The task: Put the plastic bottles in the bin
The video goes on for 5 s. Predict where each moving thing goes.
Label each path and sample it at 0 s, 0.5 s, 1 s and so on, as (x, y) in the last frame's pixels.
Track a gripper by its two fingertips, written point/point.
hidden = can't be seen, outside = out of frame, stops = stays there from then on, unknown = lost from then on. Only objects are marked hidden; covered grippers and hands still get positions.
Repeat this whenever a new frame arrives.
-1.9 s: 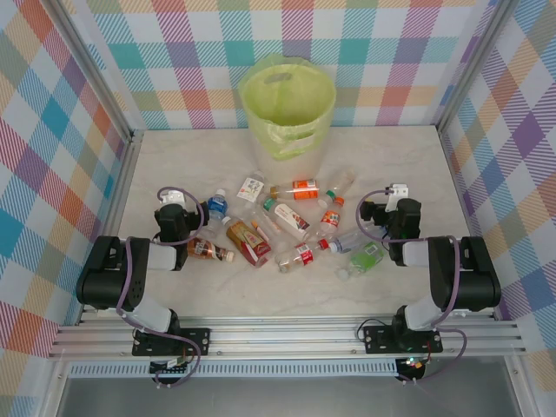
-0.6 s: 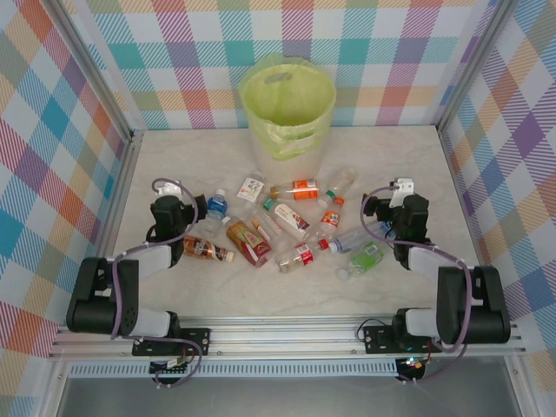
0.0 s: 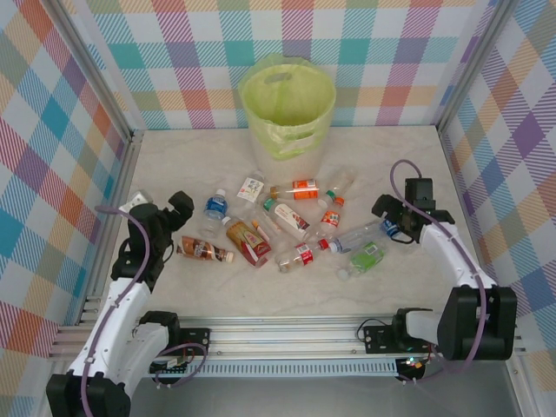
clear water bottle with blue label: (394, 235) (397, 235) (400, 237) (403, 229) (392, 189) (341, 106) (307, 81) hidden hidden hidden hidden
robot's left gripper: (156, 214)/(181, 196) (173, 231)/(195, 213) (180, 231)/(201, 213) (181, 229)/(202, 210) (195, 226)/(215, 208) (183, 233)/(204, 212) (182, 239)/(203, 218) (180, 247)/(202, 225) (180, 252)/(201, 229) (177, 256)/(195, 231) (183, 268)/(201, 243)
robot's right gripper: (383, 206)/(410, 222) (390, 221)/(420, 233) (394, 222)/(416, 231) (399, 225)/(417, 233) (391, 177)/(407, 185) (336, 82)/(347, 85) (292, 59)/(305, 58) (279, 81)/(297, 76) (289, 90)/(312, 82) (321, 155)/(349, 145) (335, 171)/(365, 167)

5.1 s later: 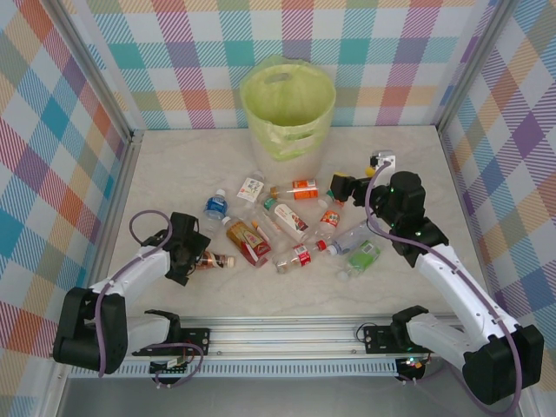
brown coffee bottle: (205, 260) (201, 268) (201, 226) (201, 185) (214, 138) (223, 103) (253, 78) (262, 101) hidden hidden hidden
robot's left gripper: (183, 269)/(201, 244) (183, 269)/(197, 253) (183, 267)/(196, 255) (177, 192)/(190, 181) (204, 128)/(217, 121) (214, 90)/(228, 86) (245, 65)/(261, 63) (250, 79)/(273, 78) (255, 85)/(285, 86) (247, 98)/(277, 98) (242, 115)/(269, 109)
robot's right gripper: (337, 171)/(367, 168) (343, 165)/(374, 164) (341, 165)/(372, 164) (344, 163)/(374, 164) (349, 163)/(380, 164) (353, 165)/(385, 167) (351, 170)/(382, 172) (353, 172)/(384, 174) (354, 177)/(385, 181) (356, 186)/(388, 193) (356, 222)/(386, 234)

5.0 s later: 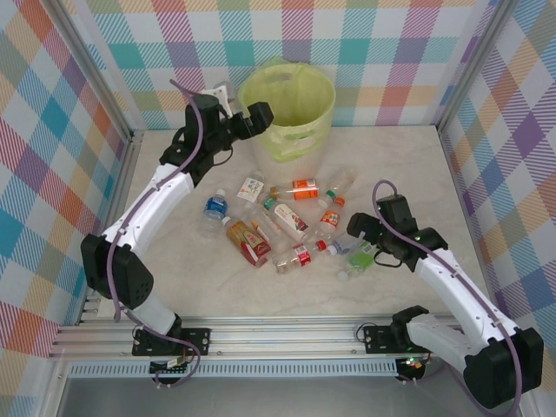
green-label bottle: (361, 258) hidden hidden hidden hidden (343, 209) (327, 205) (299, 198) (293, 199) (290, 195) (289, 165)
robot's left gripper: (241, 116)/(269, 109) (224, 130)/(251, 121) (226, 155)/(251, 144) (225, 160)/(250, 150) (227, 163)/(251, 152) (243, 167)/(264, 161) (267, 176)/(284, 168) (285, 175)/(304, 169) (285, 178)/(300, 176) (282, 175)/(296, 174) (276, 134)/(292, 135)
robot's right gripper: (356, 223)/(386, 235) (351, 259)/(377, 277) (345, 260)/(371, 275) (354, 266)/(373, 275) (362, 260)/(378, 268) (346, 231)/(362, 233) (308, 211)/(321, 208) (285, 211)/(296, 204) (285, 218)/(296, 211) (286, 218)/(305, 202) (309, 205)/(337, 193)

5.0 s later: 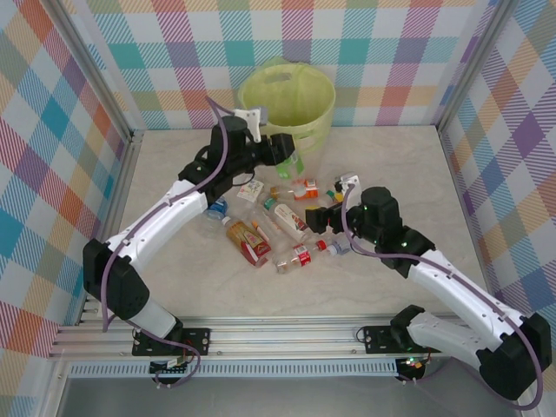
green-label bottle: (289, 165) (295, 102) (296, 81) (291, 116) hidden hidden hidden hidden hidden hidden hidden
robot's left gripper: (277, 139)/(292, 139) (272, 76)/(290, 76) (277, 58)/(295, 58) (277, 80)/(299, 81) (271, 87)/(297, 83) (263, 73)/(290, 68) (233, 99)/(263, 94) (213, 140)/(242, 131) (176, 176)/(203, 161) (183, 192)/(208, 177) (209, 198)/(233, 187)
robot's right gripper: (308, 206)/(335, 193) (321, 200)/(351, 191) (320, 197)/(350, 190) (327, 196)/(358, 192) (330, 197)/(362, 196) (339, 203)/(370, 208) (356, 209)/(384, 224) (360, 214)/(383, 234) (361, 217)/(381, 240) (366, 218)/(380, 235) (365, 220)/(377, 230)

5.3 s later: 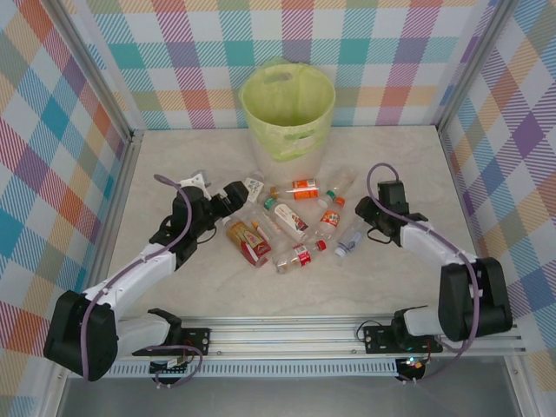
clear bluish bottle with white cap: (355, 232) (335, 224) (320, 213) (309, 199) (296, 184) (277, 161) (266, 114) (260, 86) hidden hidden hidden
robot's left gripper: (219, 194)/(242, 184) (252, 187)/(274, 184) (286, 186)/(305, 197) (306, 191)/(320, 203) (305, 193)/(314, 202) (281, 169)/(296, 174) (259, 108)/(280, 110) (255, 79)/(276, 79) (266, 78)/(289, 81) (265, 93)/(297, 101) (243, 91)/(278, 100)
robot's right gripper: (364, 205)/(376, 213) (337, 189)/(347, 192) (304, 173)/(313, 173) (299, 160)/(306, 160) (292, 157)/(304, 155) (309, 160)/(331, 157) (319, 171)/(343, 169) (312, 178)/(336, 174) stops

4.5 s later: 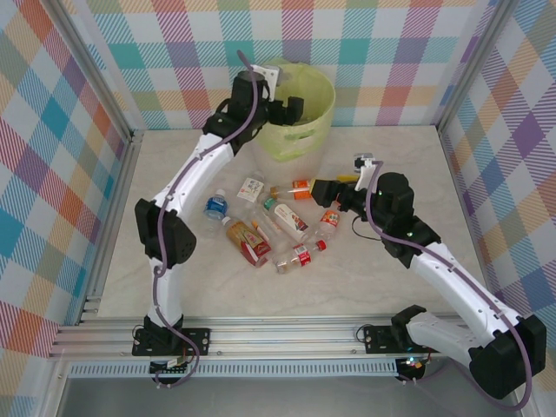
gold and red tea bottle: (248, 242) (248, 242) (248, 242) (248, 242) (248, 242) (248, 242) (245, 243) (243, 244) (242, 242) (238, 221) (241, 177)
robot's left gripper: (265, 93)/(297, 101) (242, 91)/(278, 100) (213, 127)/(248, 127) (202, 186)/(231, 175) (211, 232)/(236, 215) (220, 245)/(243, 226) (232, 245)/(255, 230) (233, 245)/(253, 234) (234, 240)/(251, 232) (227, 219)/(244, 212) (232, 174)/(249, 171)

